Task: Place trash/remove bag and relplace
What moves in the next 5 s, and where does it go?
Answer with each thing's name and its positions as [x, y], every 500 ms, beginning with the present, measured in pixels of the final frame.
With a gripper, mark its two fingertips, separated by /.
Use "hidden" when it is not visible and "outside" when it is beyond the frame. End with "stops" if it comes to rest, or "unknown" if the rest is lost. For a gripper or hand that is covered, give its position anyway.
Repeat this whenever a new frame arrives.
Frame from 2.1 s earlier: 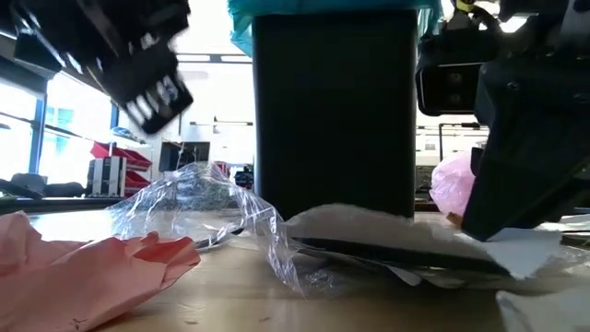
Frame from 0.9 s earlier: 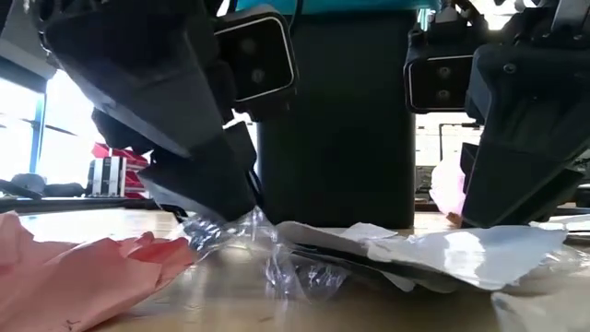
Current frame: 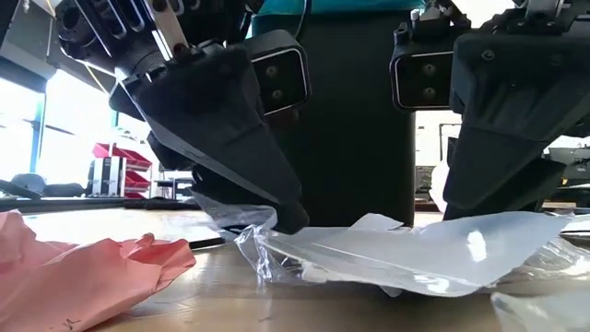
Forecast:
torn white paper sheet: [419, 255] [392, 252] [392, 247] [338, 238] [284, 229] [277, 205] [288, 210] [286, 235] [287, 232] [295, 230] [306, 228]
glossy white backing paper: [378, 256] [382, 257] [392, 260] [373, 267] [353, 274] [364, 267] [385, 257] [387, 256] [387, 259] [392, 261] [399, 260]
long clear plastic film: [254, 240] [189, 221] [189, 226] [151, 230] [112, 234] [124, 238] [159, 243] [166, 245] [169, 252] stops
crumpled salmon-pink paper: [81, 275] [81, 275] [81, 275] [67, 280] [53, 285] [48, 285] stops
clear wrapper with red mark: [539, 263] [531, 259] [521, 260] [504, 259] [486, 259] [486, 247] [496, 235] [509, 237] [516, 247] [517, 254] [519, 254]
left gripper: [297, 198]/[300, 229] [314, 209]/[314, 235] [324, 221]/[321, 238] [317, 177]/[310, 196] [311, 133]/[299, 155] [272, 83]/[260, 97] [211, 53]/[212, 52] [195, 121]/[205, 108] [185, 230]/[199, 221] [183, 273]/[200, 268] [197, 272]/[213, 266]
right gripper: [452, 207]/[450, 229] [422, 213]/[441, 219] [417, 242]/[438, 240] [392, 240]/[413, 234] [367, 238]/[388, 228] [356, 162]/[374, 152] [362, 74]/[388, 74] [370, 93]/[400, 97] [355, 138]/[383, 160] [338, 159]/[371, 191] [326, 169]/[367, 195]

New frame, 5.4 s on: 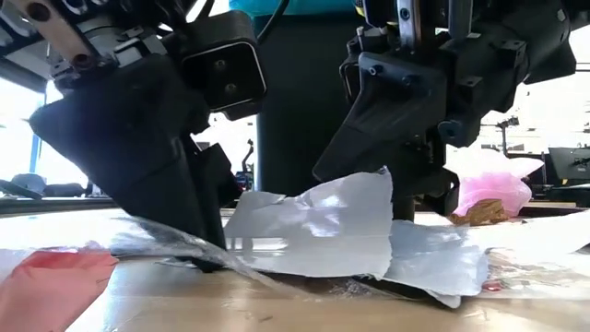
torn white paper sheet: [315, 227] [325, 212] [290, 175] [254, 51] hidden hidden hidden hidden hidden hidden hidden
long clear plastic film: [171, 247] [175, 245] [235, 249] stops
left gripper: [208, 271]/[224, 264] [230, 266]/[246, 258] [258, 60]/[269, 65] outside outside outside outside [152, 26]/[164, 17] [147, 111]/[166, 103] [166, 222]/[182, 215] [183, 207]/[196, 201]
right gripper: [317, 177]/[364, 198] [324, 208]/[346, 205] [290, 154]/[309, 149] outside outside outside outside outside outside outside outside

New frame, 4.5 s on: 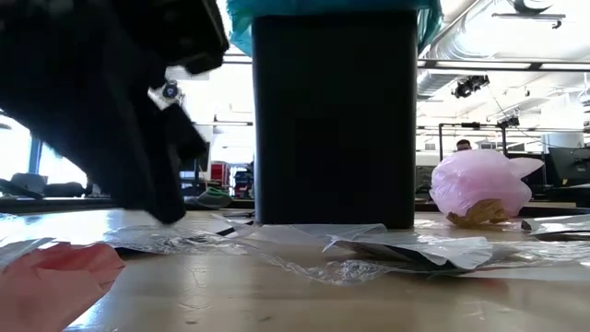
long clear plastic film: [235, 249] [235, 249] [203, 263] [221, 226] [229, 220] [238, 215] [244, 210] [244, 210] [244, 210] [252, 223] [292, 190]
translucent plastic pouch: [304, 240] [304, 240] [304, 240] [304, 238] [304, 238] [304, 238] [304, 238] [304, 238] [304, 238] [300, 233] [312, 163]
left gripper: [166, 222]/[182, 215] [183, 207]/[196, 201] [189, 290]/[230, 271] [230, 219]/[241, 215] [216, 169]/[225, 163] [201, 118]/[210, 111] [200, 81]/[209, 73] [254, 99]/[263, 90] [221, 195]/[267, 184] [223, 242]/[240, 235] [228, 201]/[240, 192]

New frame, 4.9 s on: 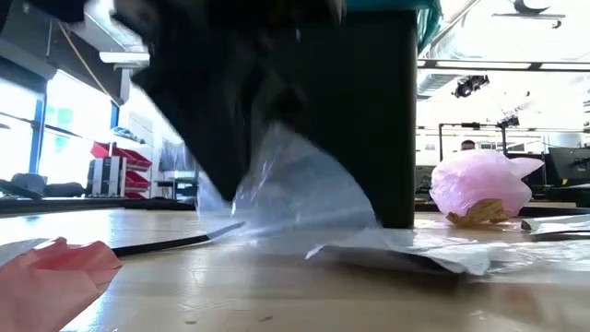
glossy white backing paper: [401, 252] [396, 251] [295, 251] [230, 275] [217, 280] stops
long clear plastic film: [277, 198] [355, 157] [101, 120] [131, 124] [122, 125] [119, 125] [130, 125] [185, 138] [326, 198] [365, 217] [373, 221]
crumpled salmon-pink paper: [48, 282] [48, 282] [41, 283] [22, 269] [18, 267] [18, 267] [18, 267] [20, 269] [26, 278] stops
translucent plastic pouch: [304, 194] [346, 41] [323, 41] [323, 34] [323, 29] [322, 39] [325, 60] [360, 62] [401, 14] hidden hidden
clear wrapper with red mark: [514, 260] [507, 263] [493, 273] stops
left gripper: [228, 201]/[240, 192] outside outside outside outside outside outside outside [212, 120]/[237, 121] [250, 157]/[270, 155] outside

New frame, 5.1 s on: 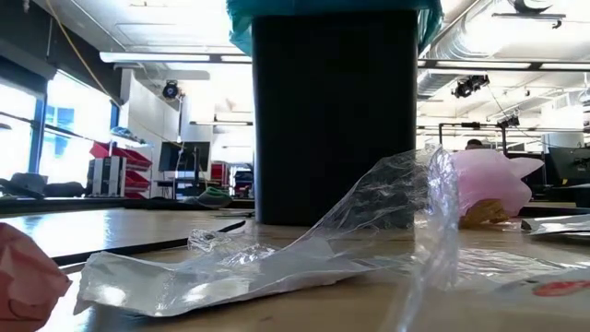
small thin black scrap: [237, 215] [237, 215] [237, 215] [237, 215] [237, 215] [237, 215] [237, 215] [237, 215] [239, 215] [212, 204] [180, 83]
left gripper: outside outside outside outside [92, 68]/[104, 57] [161, 120]/[162, 122] [217, 167]/[214, 174] [251, 212]/[255, 205] [256, 219]/[262, 214] [212, 204]/[220, 200] [179, 85]/[187, 80]

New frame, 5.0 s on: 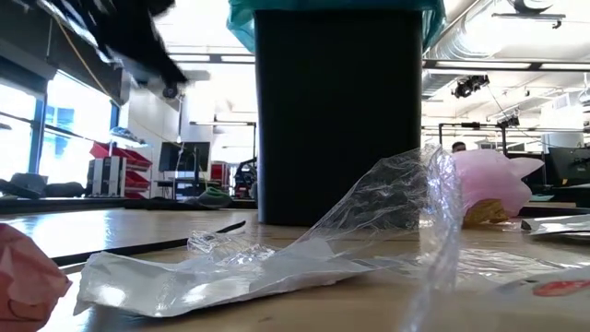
glossy white backing paper: [217, 278] [217, 278] [217, 278] [217, 278] [217, 278] [217, 278] [217, 278] [218, 278] [217, 297] stops
long clear plastic film: [373, 221] [373, 221] [373, 221] [373, 221] [373, 221] [373, 221] [373, 221] [373, 221] [406, 231] [419, 249] [419, 251]
black plastic strap: [143, 249] [143, 249] [143, 249] [143, 249] [143, 249] [143, 249] [143, 249] [143, 249] [189, 245] [272, 164] [309, 157]
left gripper: [179, 85]/[187, 80] outside outside outside outside outside outside [66, 275]/[92, 263] [72, 246]/[96, 240] [169, 94]/[182, 83] [183, 50]/[197, 41]

